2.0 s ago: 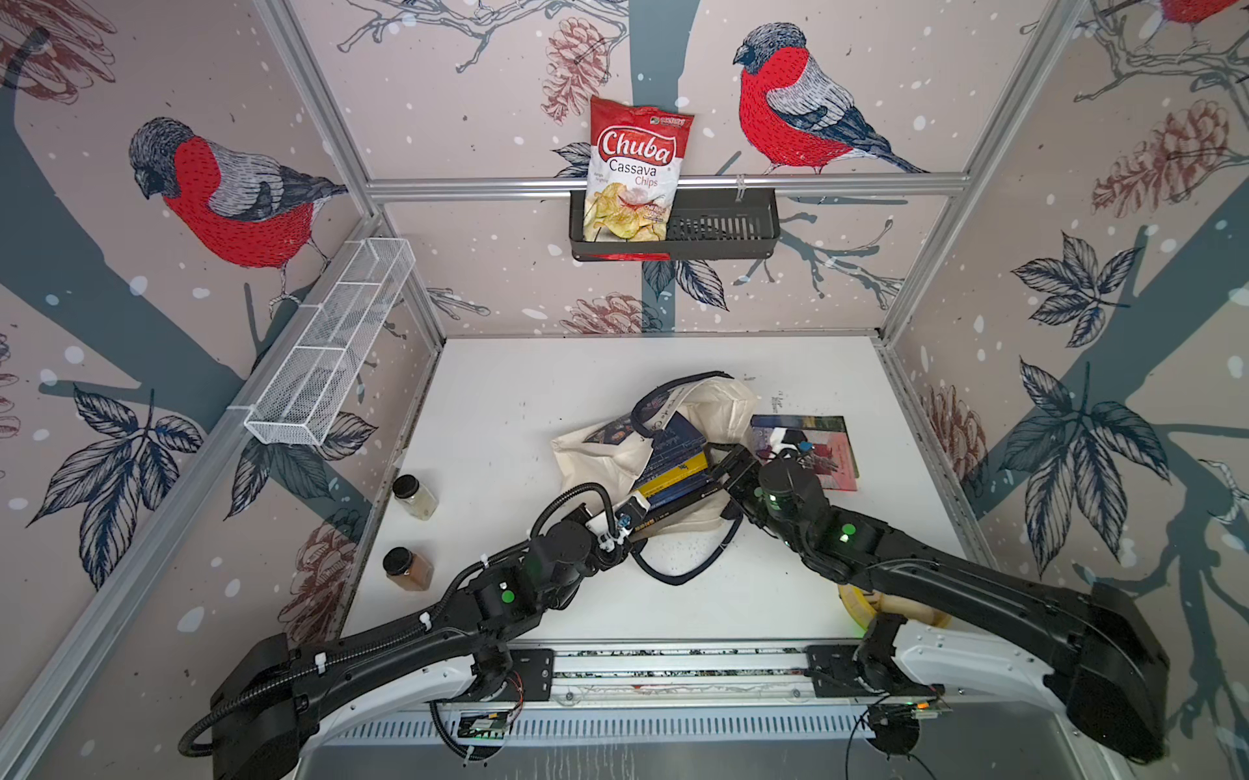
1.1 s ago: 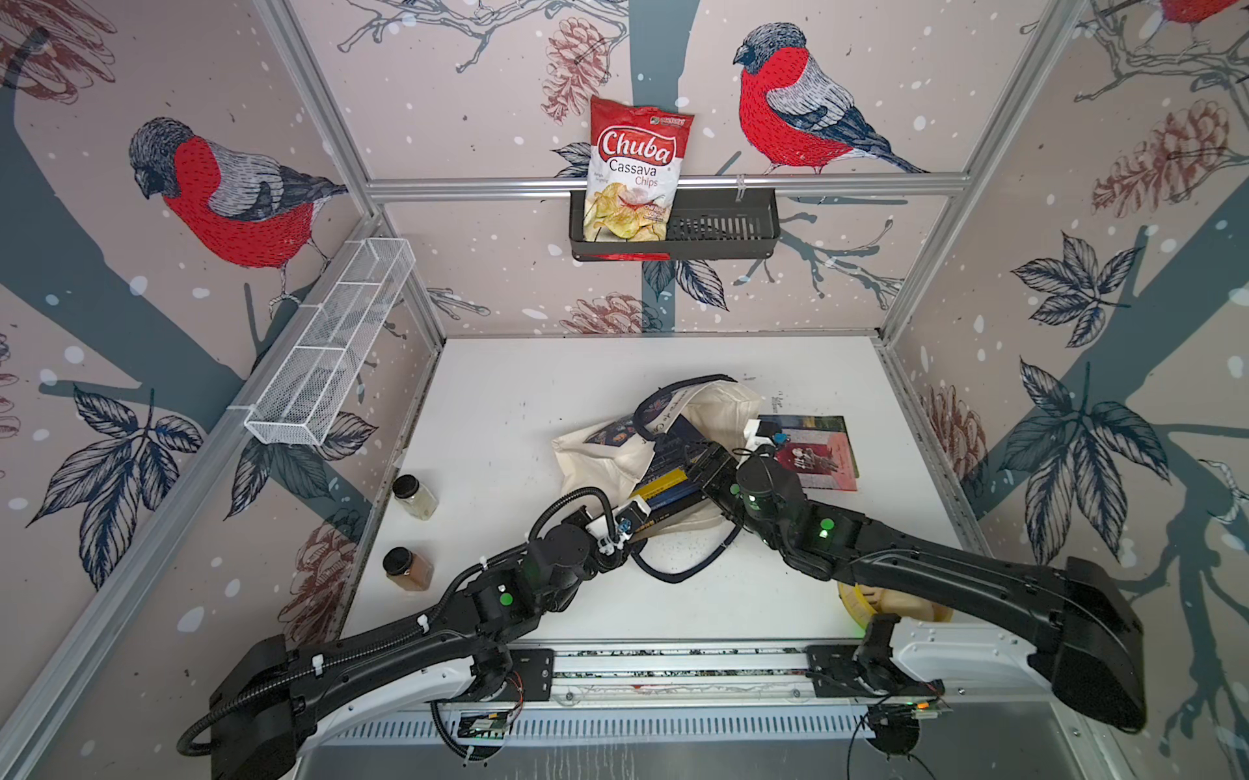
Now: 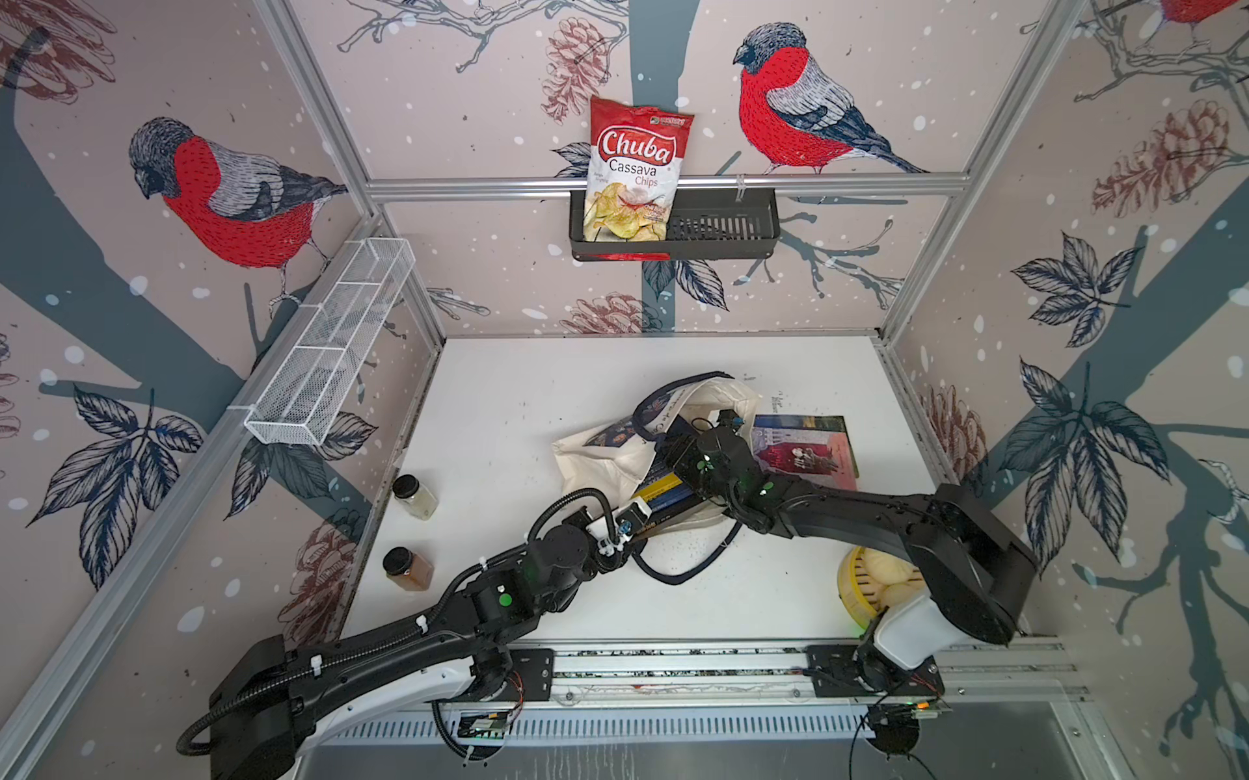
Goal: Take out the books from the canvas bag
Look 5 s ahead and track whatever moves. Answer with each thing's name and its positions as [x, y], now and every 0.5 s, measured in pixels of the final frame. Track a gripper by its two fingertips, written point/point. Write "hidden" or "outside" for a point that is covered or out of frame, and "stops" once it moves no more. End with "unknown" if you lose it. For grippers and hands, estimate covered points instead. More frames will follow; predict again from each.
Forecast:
dark blue book with barcode: [663, 445] [662, 441] [660, 437] [660, 437] [660, 437] [660, 437] [661, 437] [674, 437] [716, 423] [800, 408] [843, 412]
robot's right gripper: [658, 440]/[674, 456] [652, 437]/[669, 452] [654, 427]/[667, 438] [651, 422]/[664, 433] [655, 427]/[671, 438] [641, 435]/[649, 441] [645, 433]/[648, 436] [665, 433]/[668, 435] [734, 421]/[737, 423] [828, 402]/[831, 405] [862, 422]/[865, 425]

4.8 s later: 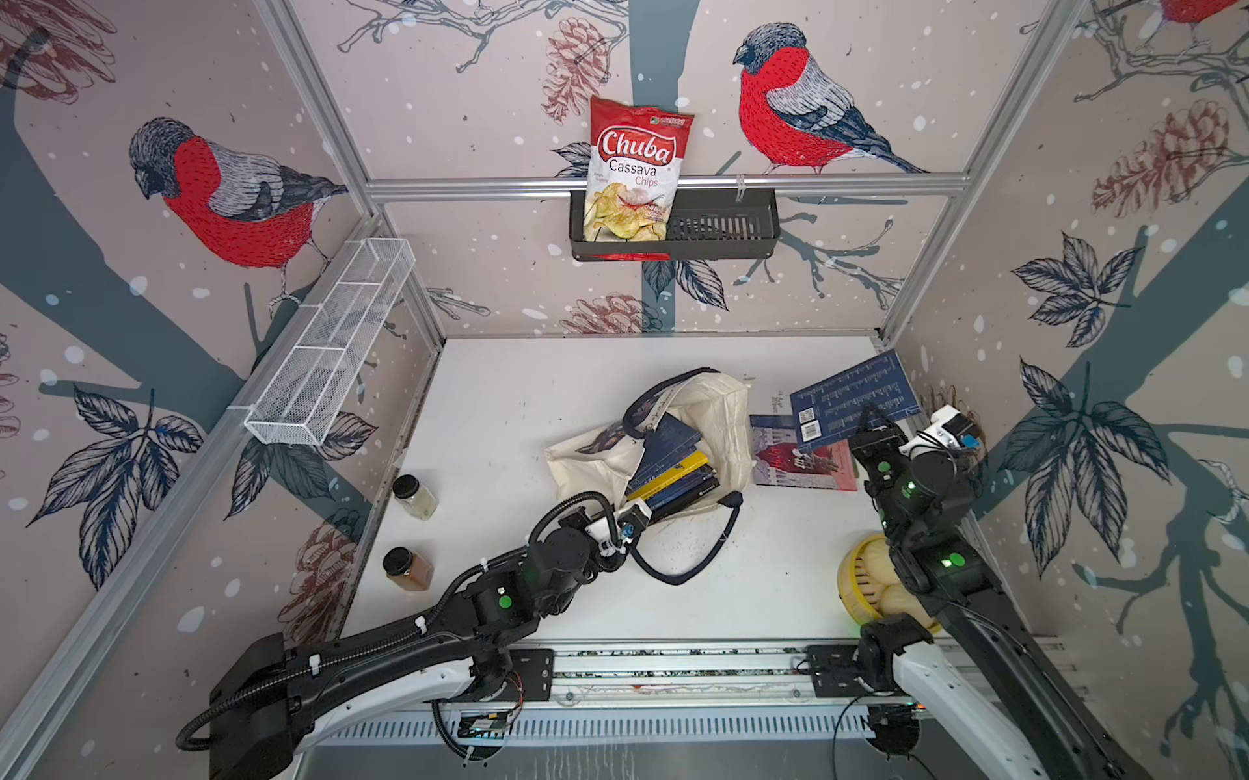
dark blue book with barcode: [855, 400] [825, 431] [811, 444] [802, 454] stops
robot's right gripper: [867, 405]/[870, 409] [840, 432]/[842, 435] [829, 447]/[830, 451] [819, 453]/[822, 468] [830, 457]/[837, 492] [837, 430]/[850, 470] [748, 422]/[778, 447] [701, 450]/[733, 466] [664, 449]/[693, 463] [663, 445]/[684, 459] [659, 430]/[678, 441]

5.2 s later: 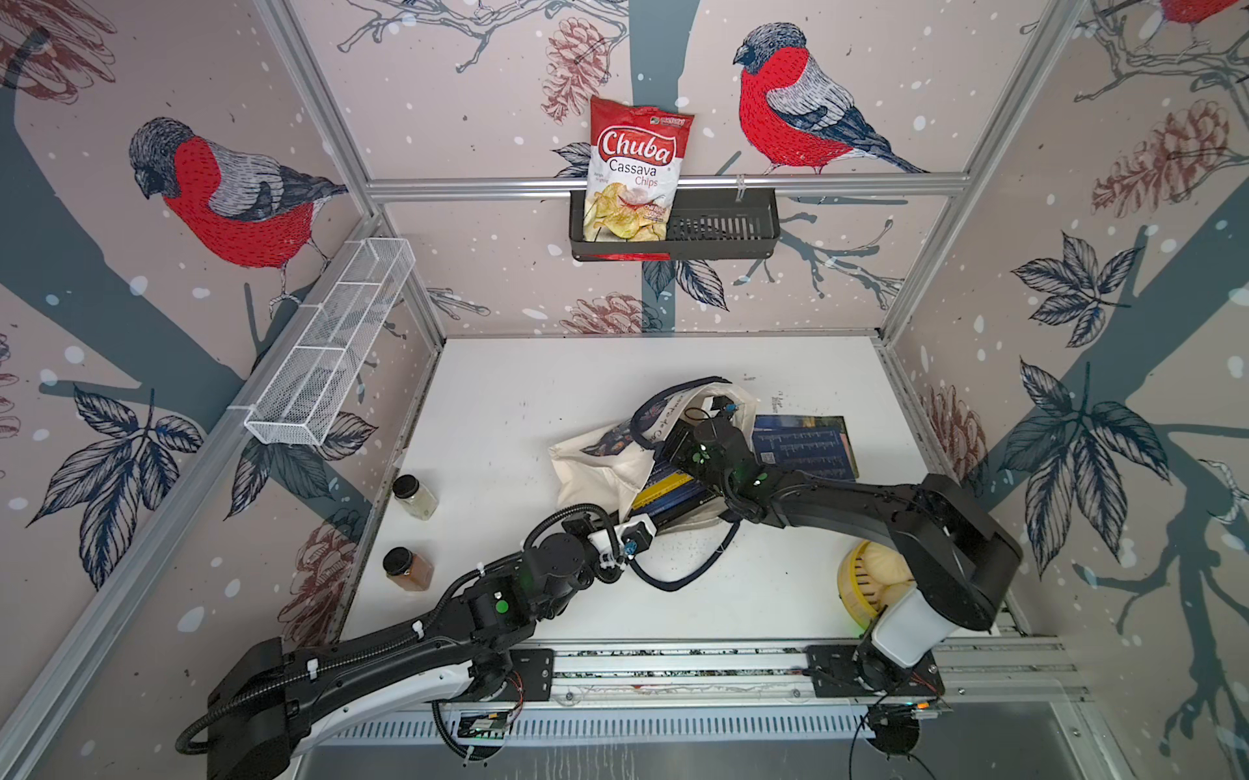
blue book with yellow label: [663, 450] [663, 450] [680, 454] [735, 423] [836, 398] [837, 422] [819, 442] [810, 450] stops
robot's right gripper: [656, 432]/[674, 443] [649, 434]/[655, 438] [666, 437]/[669, 439] [737, 421]/[741, 423] [851, 387]/[854, 390] [848, 419]/[850, 423] [823, 440]/[824, 443] [819, 453]/[820, 457] [811, 450]/[819, 468] [809, 433]/[822, 473] [816, 452]/[830, 496]

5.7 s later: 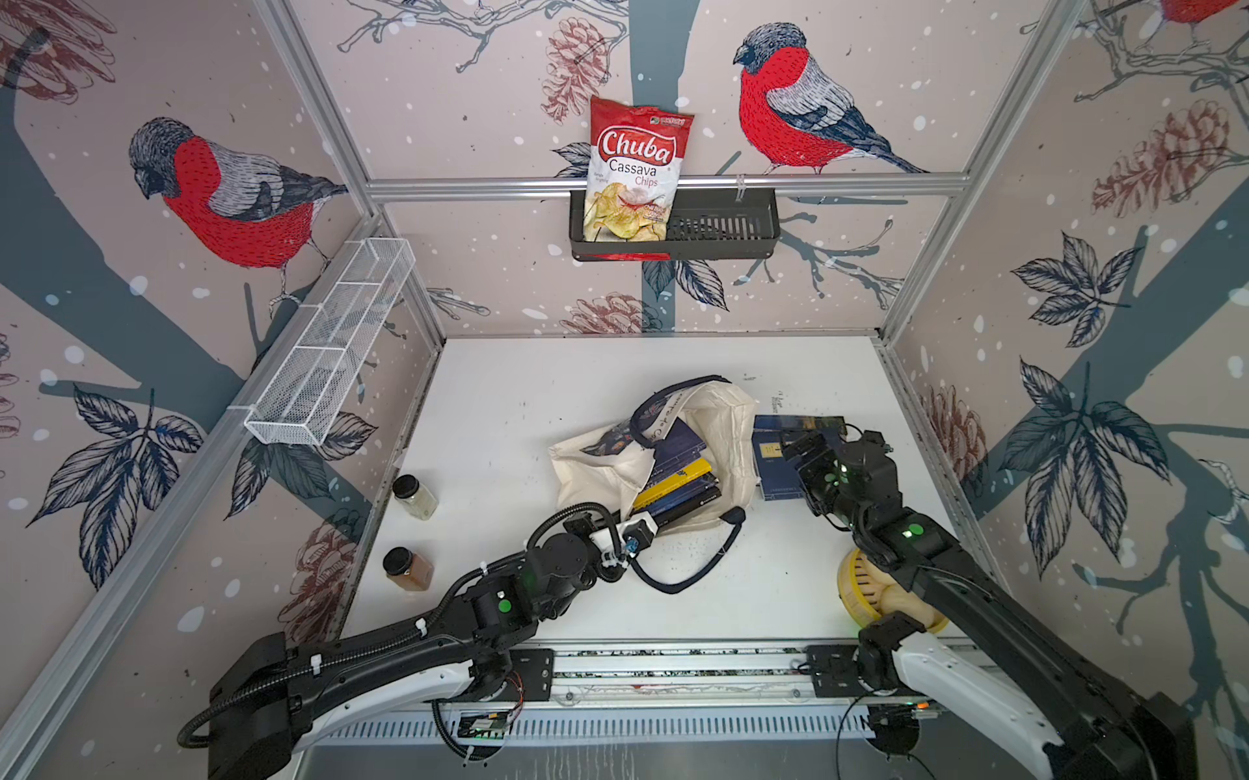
indigo book with yellow label: [663, 452] [663, 452] [663, 452] [667, 454] [667, 453] [666, 453] [668, 450] [682, 445] [726, 437] [826, 420] [851, 428]
robot's right gripper: [780, 433]/[799, 472] [705, 445]/[732, 466] [664, 460]/[688, 475] [675, 446]/[694, 461] [679, 435]/[695, 447] [662, 426]/[678, 437] [662, 436]/[667, 440] [666, 437]/[669, 439] [733, 424]/[736, 426] [831, 418]/[833, 421] [873, 422]/[875, 425]

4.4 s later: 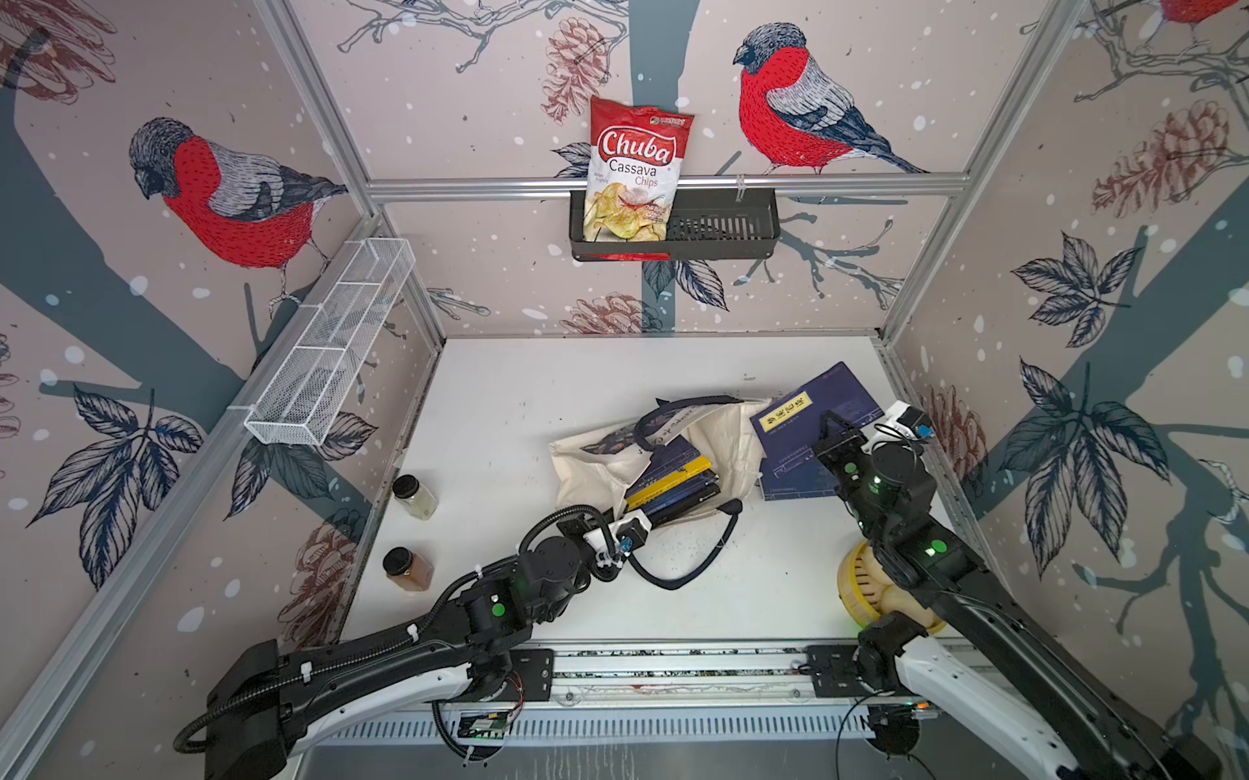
indigo book with yellow label: [818, 419] [857, 425] [829, 439] [812, 450] [806, 465] [804, 472] [804, 473] [804, 466] stops
robot's right gripper: [825, 413]/[827, 416] [866, 423]/[868, 427] [838, 437]/[839, 440] [818, 449]/[819, 452] [819, 454]/[826, 480] [822, 465]/[829, 509] [809, 453]/[816, 497] [811, 436]/[815, 479] [819, 462]/[826, 505] [756, 442]/[772, 466] [674, 466]/[696, 479]

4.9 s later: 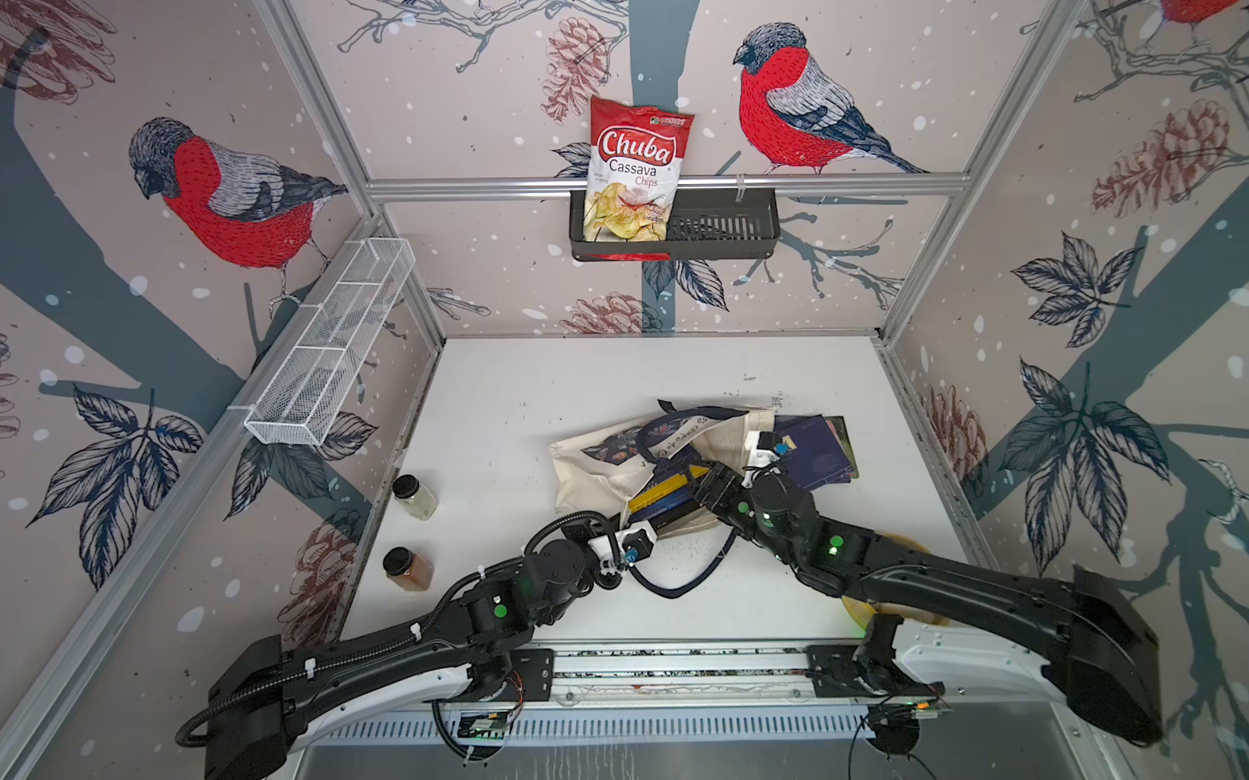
robot's left gripper: [628, 511]/[629, 513] [627, 510]/[629, 513] [627, 510]/[629, 513] [626, 510]/[628, 513] [626, 511]/[628, 513] [627, 512]/[628, 515] [627, 512]/[629, 515] [628, 514]/[630, 516] [623, 507]/[624, 510] [608, 489]/[610, 491] [601, 483]/[603, 485]
robot's right gripper: [684, 462]/[706, 475] [659, 471]/[677, 484] [653, 456]/[669, 471] [652, 457]/[668, 472] [649, 444]/[664, 458] [652, 448]/[663, 458] [644, 435]/[655, 444] [644, 438]/[649, 441] [666, 442]/[669, 444] [677, 476]/[680, 478] [679, 466]/[683, 467]

